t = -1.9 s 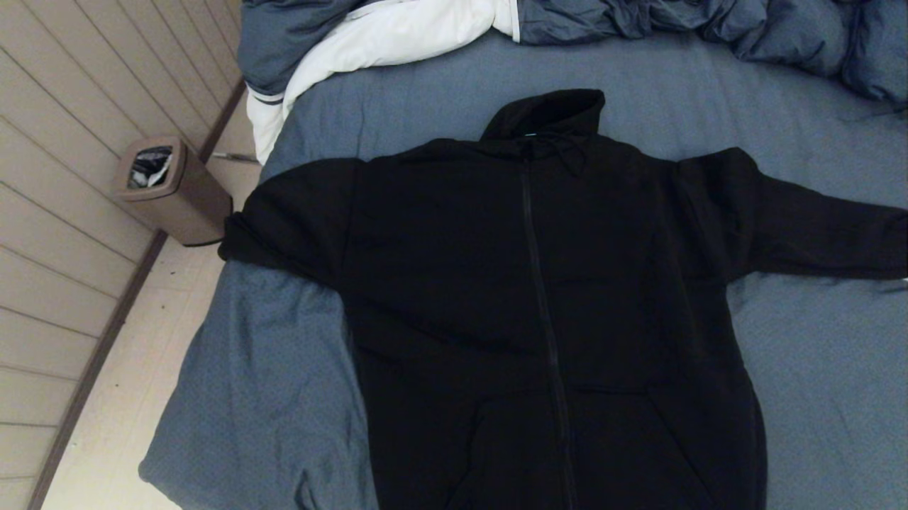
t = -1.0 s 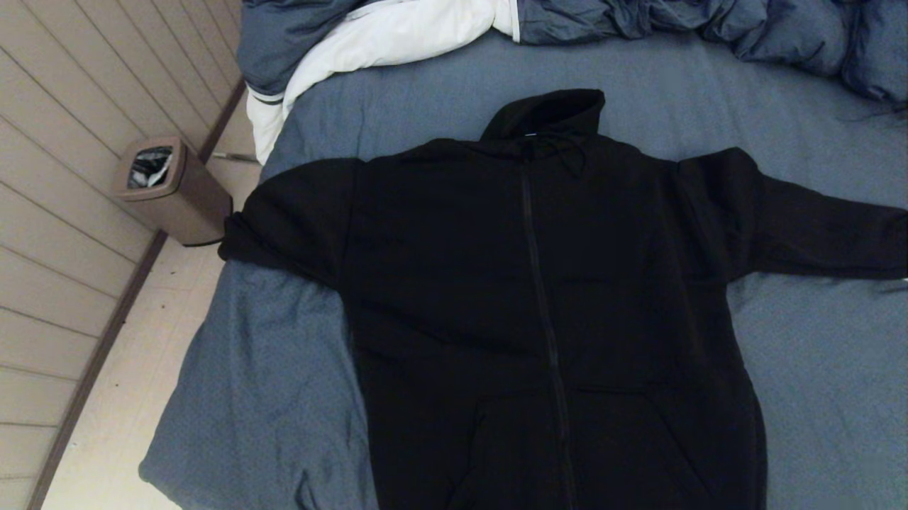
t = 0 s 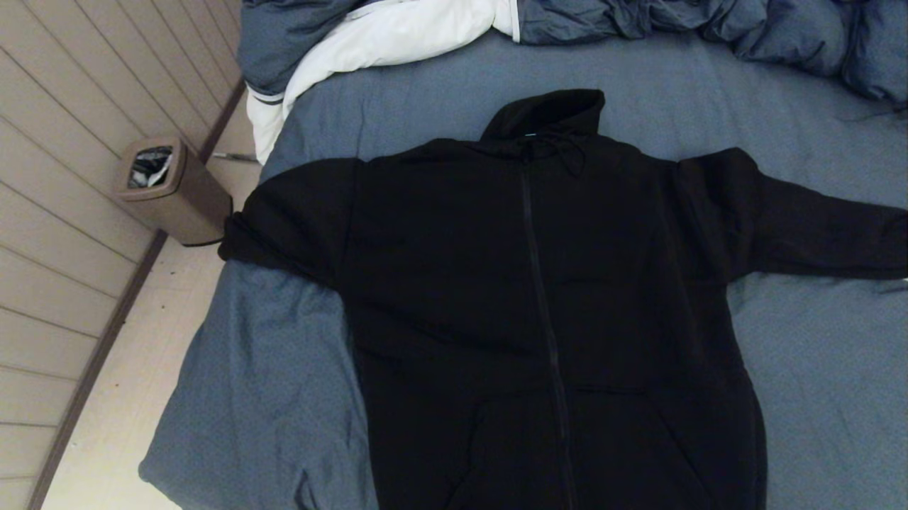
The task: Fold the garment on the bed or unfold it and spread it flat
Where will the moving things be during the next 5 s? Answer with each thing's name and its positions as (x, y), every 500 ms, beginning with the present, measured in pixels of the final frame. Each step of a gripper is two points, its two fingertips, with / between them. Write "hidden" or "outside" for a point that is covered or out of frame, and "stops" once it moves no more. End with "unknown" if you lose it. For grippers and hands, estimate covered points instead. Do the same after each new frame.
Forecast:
black zip-up hoodie: (550, 312) (538, 321) (526, 330) (521, 338) (519, 340) (519, 340) (519, 340) (519, 340) (519, 340) (520, 339) (525, 331)

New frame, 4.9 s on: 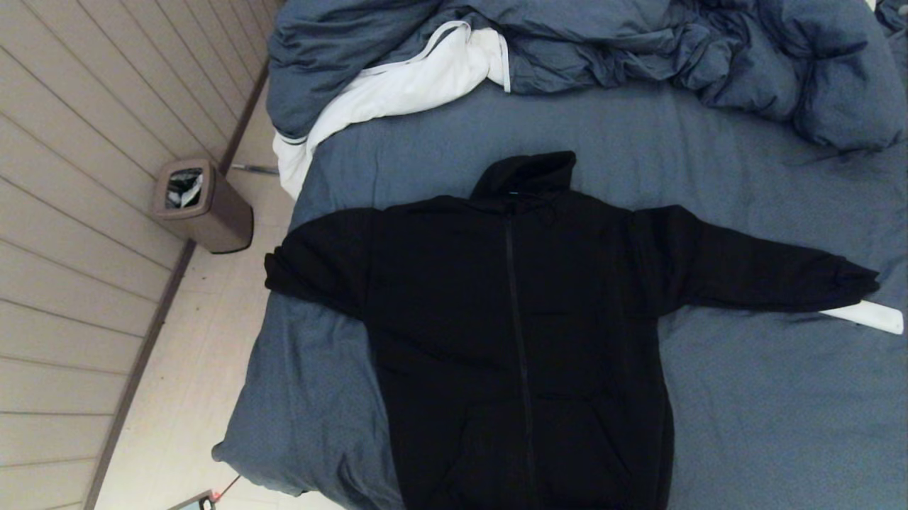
robot's right gripper: outside outside outside (888, 289)/outside (873, 299)/outside (858, 300)/outside (863, 285)/outside (860, 278)/outside (858, 268)/outside (863, 281)/(889, 290) (874, 280)/(878, 281)

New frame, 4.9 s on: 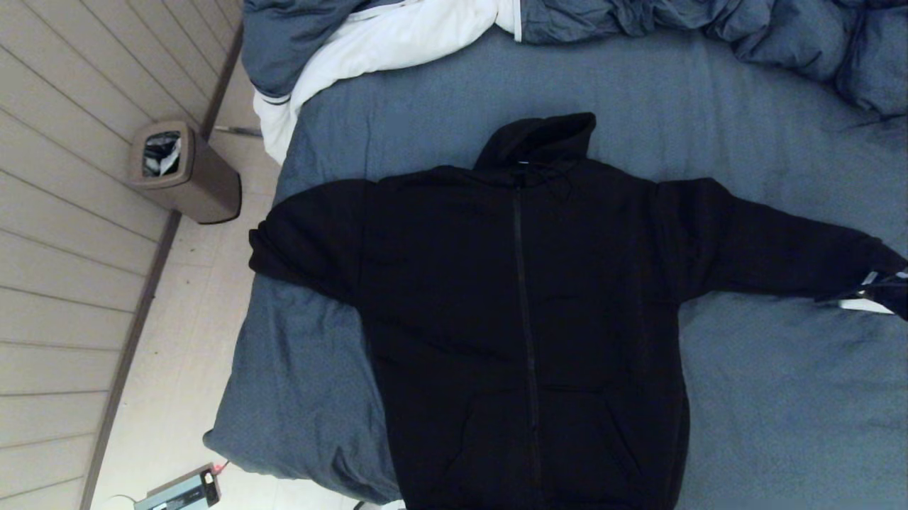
black zip-up hoodie: (531, 315) (527, 313) (524, 312) (520, 312) (514, 312) (511, 318) stops
robot's right gripper: (870, 285)/(874, 286) (902, 244)/(905, 246) (773, 176)/(776, 177) (655, 121)/(658, 122) (537, 122)/(541, 122) (489, 188)/(493, 187) (491, 194)/(495, 194) (464, 192)/(491, 188) (462, 178)/(513, 171) (590, 126)/(592, 125) (702, 130)/(704, 130)

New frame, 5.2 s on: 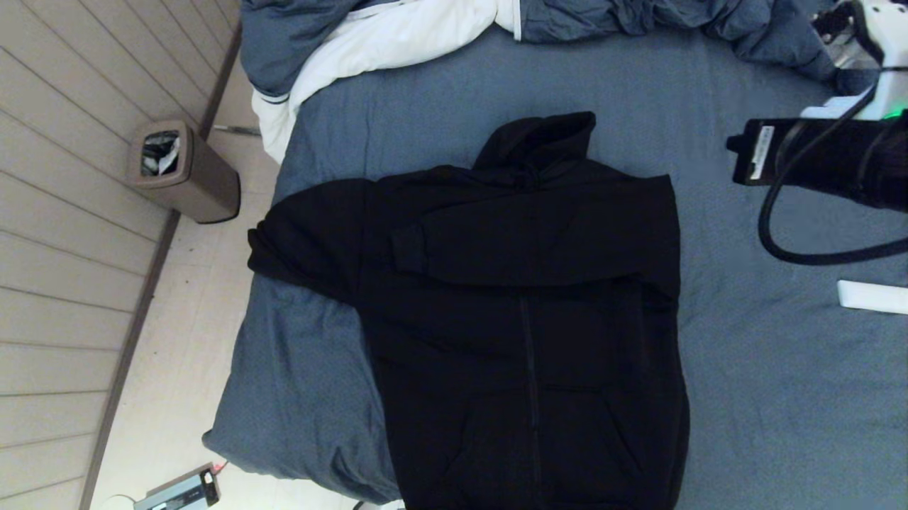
robot's left gripper: outside outside outside (163, 313)/(165, 313) (250, 271)/(251, 271) (269, 252)/(270, 251) (270, 247)/(270, 246) (264, 214)/(265, 213) (275, 214)/(284, 210) (273, 234)/(305, 221) (276, 250)/(316, 235)
robot's right gripper: (737, 140)/(740, 140) (817, 187)/(821, 187) (858, 185)/(862, 185) outside outside (897, 125)/(901, 125) (766, 154)/(769, 154) (746, 163)/(749, 163) (723, 175)/(726, 175) (715, 189)/(718, 189) (717, 200)/(720, 200)

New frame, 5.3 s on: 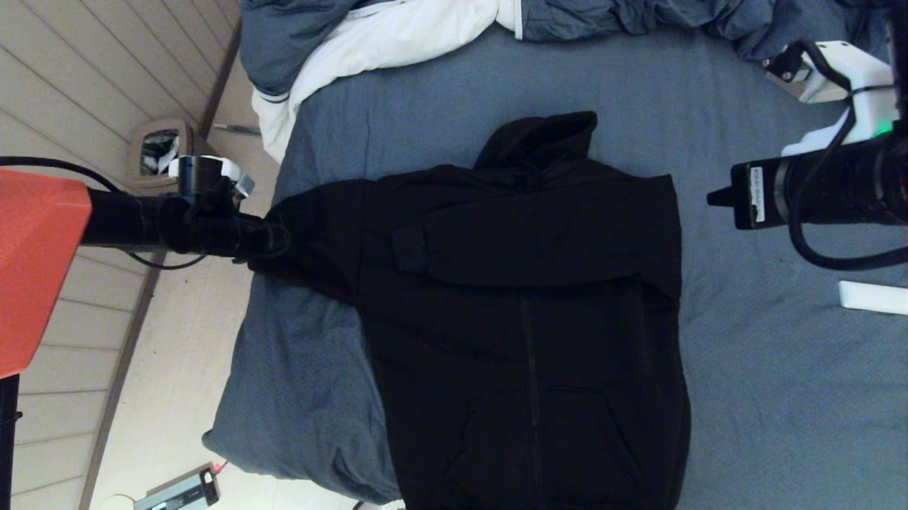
robot's left gripper: (284, 252)/(314, 241) (307, 240)/(308, 240) (333, 213)/(334, 212) (402, 235)/(403, 235) (437, 276)/(438, 277) (426, 273)/(457, 273) (419, 255)/(471, 253) (371, 220)/(405, 215) (319, 223)/(320, 223) (294, 232)/(317, 226) (266, 231)/(309, 219)
robot's right gripper: (718, 197)/(721, 196) (723, 192)/(726, 192) (738, 197)/(740, 196) (751, 204)/(753, 203) (758, 211)/(761, 211) (765, 210)/(768, 210) (769, 210)/(772, 209) (763, 202)/(766, 202) (740, 194)/(743, 193) (721, 206)/(723, 206) (707, 205)/(709, 204)

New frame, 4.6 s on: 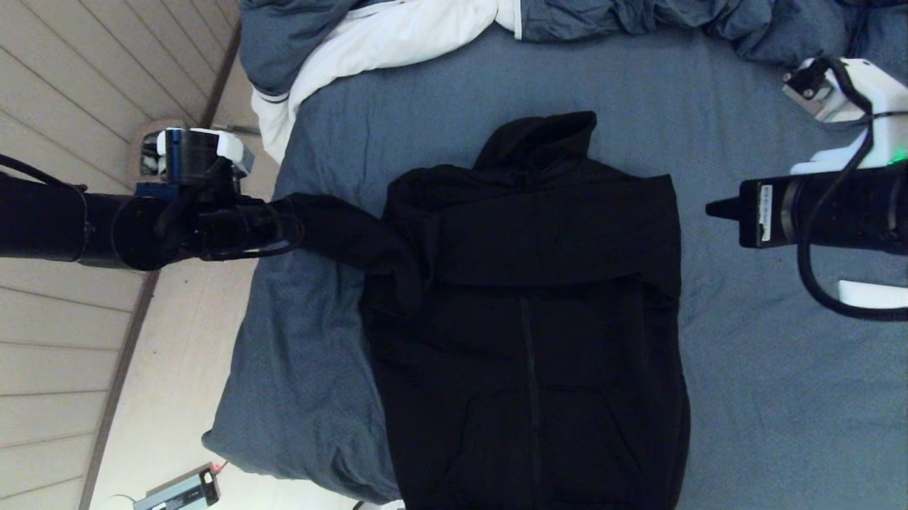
robot's left gripper: (284, 231)/(314, 223) (267, 235)/(312, 222) (275, 249)/(323, 235) (277, 251)/(327, 236) (292, 246)/(317, 238) (313, 228)/(314, 228) (348, 192)/(349, 192) (431, 170)/(432, 170) (515, 179)/(517, 178) (581, 239)/(582, 239) (588, 276)/(611, 278)
robot's right gripper: (718, 207)/(720, 206) (705, 206)/(707, 205) (702, 210)/(704, 210) (700, 209)/(702, 208) (699, 209)/(702, 209) (703, 208)/(705, 208) (713, 205)/(716, 205) (725, 202)/(728, 202) (737, 207)/(740, 206) (754, 213)/(757, 213) (758, 217)/(761, 217)

